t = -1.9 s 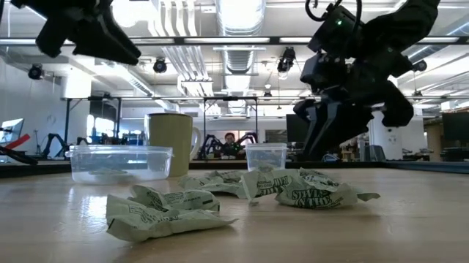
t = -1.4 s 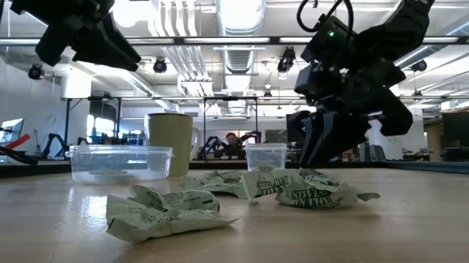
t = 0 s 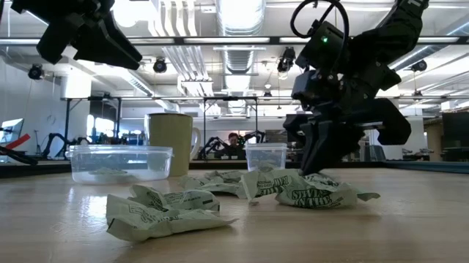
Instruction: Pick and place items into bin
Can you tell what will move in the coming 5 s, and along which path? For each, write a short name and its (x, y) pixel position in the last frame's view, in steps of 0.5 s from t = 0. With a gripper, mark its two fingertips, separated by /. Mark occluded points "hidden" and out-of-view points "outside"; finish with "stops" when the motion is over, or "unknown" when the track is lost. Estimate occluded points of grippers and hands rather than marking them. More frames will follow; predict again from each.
crumpled green sweetener packet: hidden (276, 137) (274, 135) (269, 152) (267, 162) stops
robot's left gripper: (140, 57)/(137, 64) (140, 57)/(138, 64) (141, 56)/(139, 63) (141, 56)/(139, 63) (145, 55)/(141, 61) (178, 62)/(172, 68) (219, 112)/(218, 116) (241, 144)/(239, 149) (238, 161)/(236, 167) (234, 170)/(232, 176) (232, 176)/(231, 177)
robot's right gripper: (304, 175)/(304, 175) (273, 135)/(273, 135) (270, 128)/(270, 128) (274, 134)/(274, 133) (273, 128)/(272, 122) (285, 113)/(283, 110) (304, 103)/(301, 101) (308, 104)/(305, 102) stops

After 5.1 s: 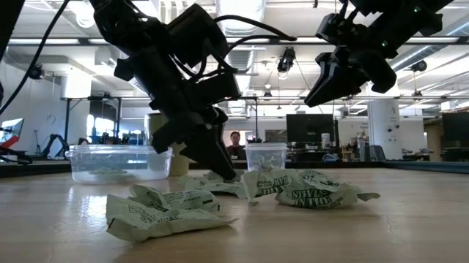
crumpled green sweetener packet: (226, 178) (240, 152) (190, 147) (139, 142) (108, 141) (115, 161) (119, 173) stops
robot's left gripper: (232, 176)/(232, 177) (248, 150)/(248, 151) (199, 115)/(198, 115) (141, 122)/(141, 122) (115, 138)/(114, 138) (119, 137)/(117, 139) (121, 136)/(119, 138) (122, 135)/(120, 137) stops
robot's right gripper: (309, 105)/(307, 104) (309, 106)/(307, 105) (311, 109)/(309, 107) (312, 110)/(310, 109) (312, 111)/(310, 109) (312, 111)/(311, 110) (330, 122)/(326, 123) (326, 162)/(319, 160) (318, 173)/(309, 170) (318, 176)/(311, 173) (314, 174)/(314, 174)

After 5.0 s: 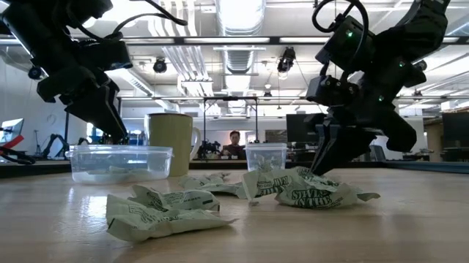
crumpled green sweetener packet: (307, 175) (299, 158) (270, 115) (269, 118) (267, 146) (266, 164) stops
robot's left gripper: (124, 134)/(122, 135) (124, 134)/(122, 135) (128, 132)/(125, 133) (131, 130)/(129, 131) (133, 128)/(131, 129) (165, 97)/(163, 97) (210, 116)/(209, 121) (229, 149)/(228, 154) (222, 165)/(221, 168) (217, 170)/(216, 173) (214, 174)/(212, 177)
robot's right gripper: (314, 174)/(314, 174) (303, 157)/(303, 157) (272, 117)/(272, 117) (270, 120)/(270, 120) (270, 122)/(271, 120) (270, 122)/(270, 119) (270, 117)/(270, 115) (283, 103)/(282, 101) (292, 84)/(290, 83) stops

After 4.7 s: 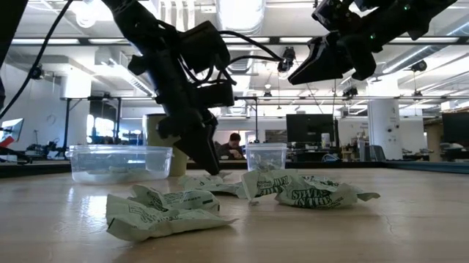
crumpled green sweetener packet: (215, 178) (217, 178) (219, 178) (221, 178) (222, 178) (221, 178) (222, 178) (223, 178) (224, 178) (224, 178) (222, 166)
robot's left gripper: (217, 171)/(215, 174) (214, 174)/(212, 177) (213, 175)/(213, 175) (216, 174)/(215, 174) (217, 172)/(214, 176) (216, 174)/(214, 176) (211, 176)/(211, 176) (218, 170)/(218, 170) (218, 172)/(218, 172) (224, 172)/(219, 177) (225, 178)/(222, 180)

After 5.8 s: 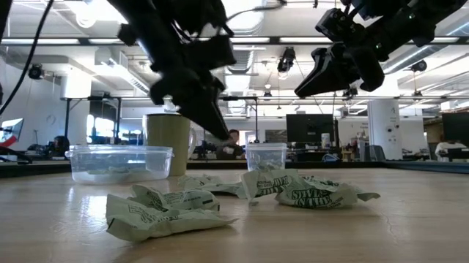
crumpled green sweetener packet: (219, 141) (165, 137) (129, 135) (128, 140) (130, 159) (132, 170) stops
robot's left gripper: (224, 138)/(224, 138) (162, 132)/(162, 132) (133, 135)/(133, 135) (135, 138)/(134, 138) (135, 142)/(134, 145) (139, 139)/(136, 143) (139, 139)/(136, 144) (142, 138)/(139, 142) stops
robot's right gripper: (298, 96)/(296, 94) (301, 100)/(299, 99) (302, 101)/(300, 100) (302, 102)/(300, 101) (310, 97)/(306, 98) (310, 140)/(306, 140) (295, 158)/(287, 156) (287, 168)/(276, 165) (286, 171)/(277, 167) stops

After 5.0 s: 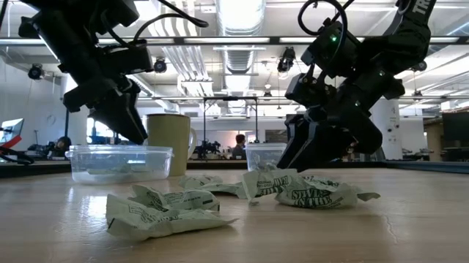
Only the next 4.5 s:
crumpled green sweetener packet: (273, 175) (273, 175) (272, 175) (267, 176) (261, 177) (260, 177) (260, 177) (260, 177) (261, 177) (265, 177)
robot's right gripper: (288, 173)/(279, 169) (284, 170)/(276, 166) (285, 170)/(276, 166) (284, 169)/(276, 166) (275, 191)/(267, 185) (277, 187)/(271, 183) (283, 166)/(276, 162) (291, 180)/(284, 173) (293, 183)/(290, 180) (291, 176)/(291, 176)

